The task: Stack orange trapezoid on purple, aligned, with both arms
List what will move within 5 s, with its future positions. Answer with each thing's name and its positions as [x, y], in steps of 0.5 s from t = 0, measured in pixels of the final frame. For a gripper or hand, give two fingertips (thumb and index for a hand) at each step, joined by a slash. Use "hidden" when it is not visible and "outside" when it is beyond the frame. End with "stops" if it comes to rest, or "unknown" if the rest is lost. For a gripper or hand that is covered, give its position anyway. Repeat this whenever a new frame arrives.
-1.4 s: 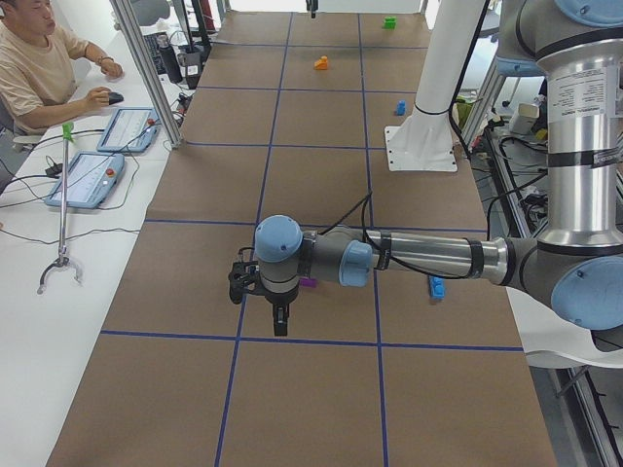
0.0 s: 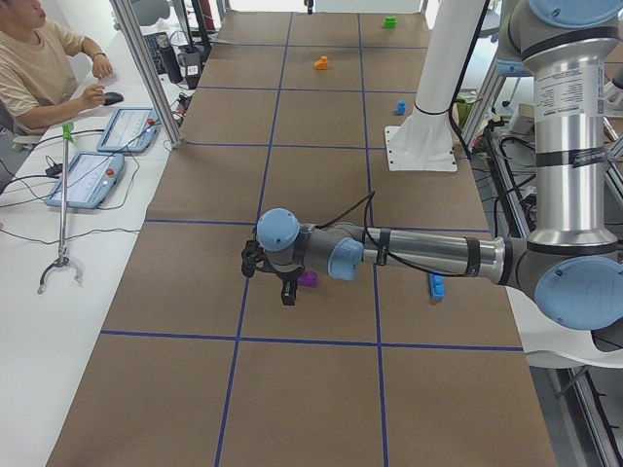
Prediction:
purple trapezoid block: [307, 279] [303, 278] [299, 277] [298, 263] [304, 215] [310, 168] [313, 144] stops
left gripper: [288, 305]/[289, 300] [295, 298]/[297, 293] [302, 292]/[304, 287] [309, 273]/[311, 269] [316, 223]/[317, 219] [322, 173]/[323, 169] [326, 148]/[326, 145] stops
human hand on the left: [99, 91]/[104, 89] outside outside outside outside [27, 133]/[32, 139] [26, 133]/[32, 139] [25, 132]/[31, 138] outside outside outside
human hand on the right: [96, 74]/[105, 78] outside outside outside outside [64, 81]/[70, 82] [64, 81]/[70, 82] [64, 82]/[70, 83] outside outside outside

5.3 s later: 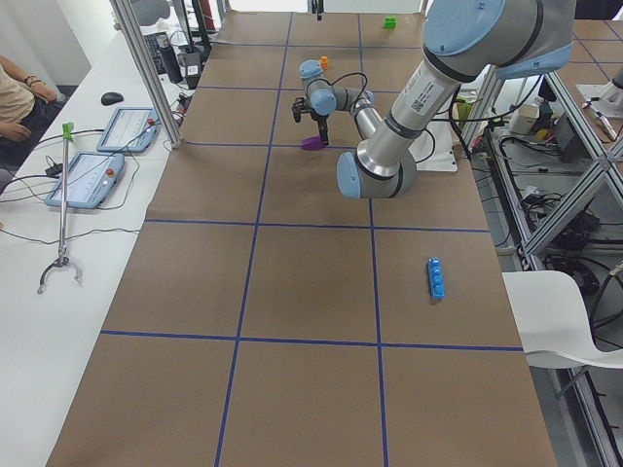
left gripper: [325, 146]/[325, 141] [325, 139]/[326, 134] [325, 132]/[327, 128] [325, 129]/[327, 125] [325, 129]/[327, 125] [325, 129]/[327, 125] [325, 130]/[327, 126] [325, 135]/[327, 130] [326, 153]/[327, 148] [327, 171]/[328, 166] [328, 186]/[328, 181]
right gripper: [319, 20]/[319, 18] [319, 30]/[319, 28] [318, 40]/[318, 38] [320, 50]/[320, 47] [322, 59]/[322, 56] [322, 65]/[322, 62] [320, 61]/[320, 58] [319, 60]/[319, 57] [321, 79]/[321, 77] [323, 99]/[323, 96] [325, 116]/[325, 113]
human hand on the left: [25, 127]/[31, 133] [36, 113]/[42, 119] [48, 99]/[53, 104] [68, 87]/[72, 90] [95, 77]/[100, 76] [100, 78]/[105, 75] [73, 98]/[79, 100] [49, 116]/[54, 121] [62, 99]/[67, 102] [74, 83]/[79, 83] [88, 70]/[93, 69]
human hand on the right: [47, 98]/[55, 101] [51, 94]/[58, 98] [55, 90]/[62, 94] [67, 83]/[76, 88] [87, 76]/[96, 80] [91, 75]/[102, 81] [79, 82]/[89, 87] [66, 88]/[75, 92] [68, 83]/[78, 87] [70, 77]/[80, 82] [77, 72]/[87, 78]

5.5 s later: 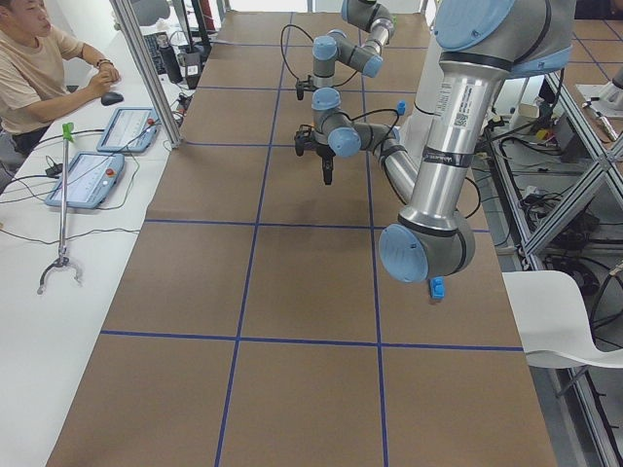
left gripper: [328, 185]/[328, 180] [328, 184]/[328, 180] [328, 184]/[328, 179] [328, 184]/[328, 179] [328, 183]/[328, 178] [328, 182]/[328, 177] [327, 182]/[327, 177] [326, 182]/[326, 178] [324, 183]/[324, 178] [308, 208]/[310, 203] [281, 255]/[285, 250]
right gripper: [323, 123]/[323, 120] [322, 125]/[322, 122] [322, 127]/[322, 124] [321, 130]/[321, 127] [320, 132]/[320, 129] [321, 135]/[321, 132] [321, 130]/[321, 127] [320, 118]/[320, 114] [319, 106]/[319, 102] [316, 81]/[316, 77] [310, 44]/[310, 40]
human hand on the right: [104, 74]/[116, 81] [103, 74]/[115, 81] [103, 74]/[114, 81] [102, 60]/[111, 63] [101, 35]/[106, 31] [109, 29]/[114, 23] [106, 34]/[113, 29] [91, 40]/[99, 36] [75, 45]/[84, 43] [68, 48]/[78, 46] [67, 48]/[78, 46]

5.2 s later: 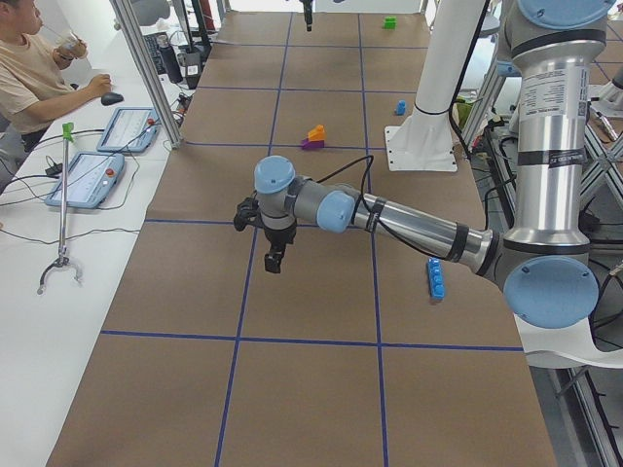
left gripper: [272, 272]/[275, 267] [269, 314]/[273, 307] [268, 330]/[273, 323] [269, 332]/[274, 326] stops
right gripper: [309, 31]/[309, 27] [318, 16]/[318, 13] [321, 11]/[321, 8] stops
human hand on the right: [67, 48]/[78, 46] [69, 48]/[80, 47] [78, 47]/[89, 45] [92, 45]/[102, 41] [106, 42]/[115, 36] [108, 55]/[118, 55] [109, 70]/[120, 75] stops

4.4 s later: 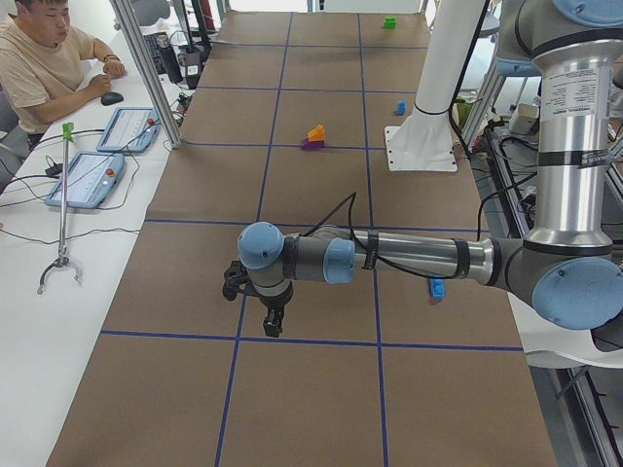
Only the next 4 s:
human hand on the left: [104, 78]/[111, 77] [103, 77]/[109, 76] [101, 76]/[107, 75] [87, 66]/[92, 63] [63, 48]/[67, 41] [41, 31]/[43, 21] [37, 31]/[35, 22] [34, 31]/[27, 23] [32, 31]/[21, 23]

